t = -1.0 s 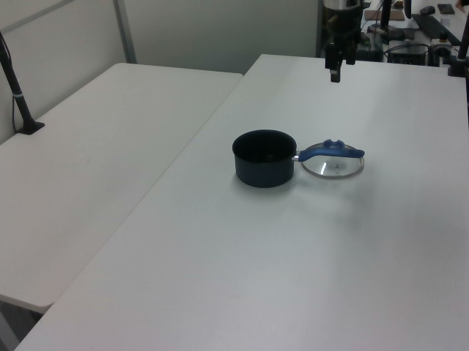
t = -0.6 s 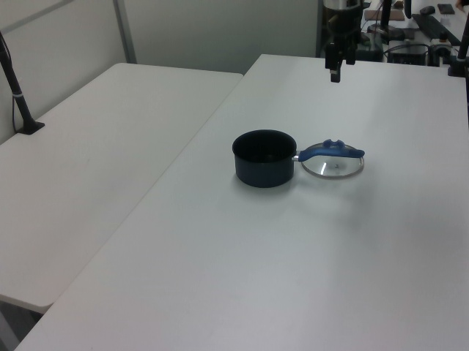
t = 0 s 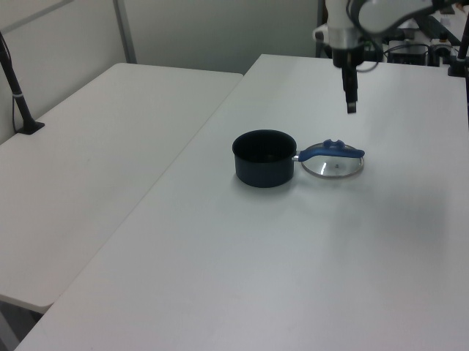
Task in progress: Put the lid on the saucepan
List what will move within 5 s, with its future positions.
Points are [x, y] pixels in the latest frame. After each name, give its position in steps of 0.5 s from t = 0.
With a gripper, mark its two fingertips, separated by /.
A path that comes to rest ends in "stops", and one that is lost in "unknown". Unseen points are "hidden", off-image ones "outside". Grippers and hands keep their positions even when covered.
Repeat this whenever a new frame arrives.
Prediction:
glass lid with blue knob: [333, 159] [333, 159] [333, 159] [333, 159] [333, 158] [334, 156] [335, 156] [334, 144] [300, 119] [269, 128] [265, 141]
robot gripper: [352, 112]/[351, 97] [347, 146]/[341, 128] [340, 149]/[336, 136] [337, 151]/[334, 140] [331, 148]/[333, 140] [330, 148]/[332, 140] [333, 148]/[334, 140] [332, 137]/[333, 129] [298, 114]/[302, 107] [267, 122]/[271, 115] [262, 132]/[267, 124]

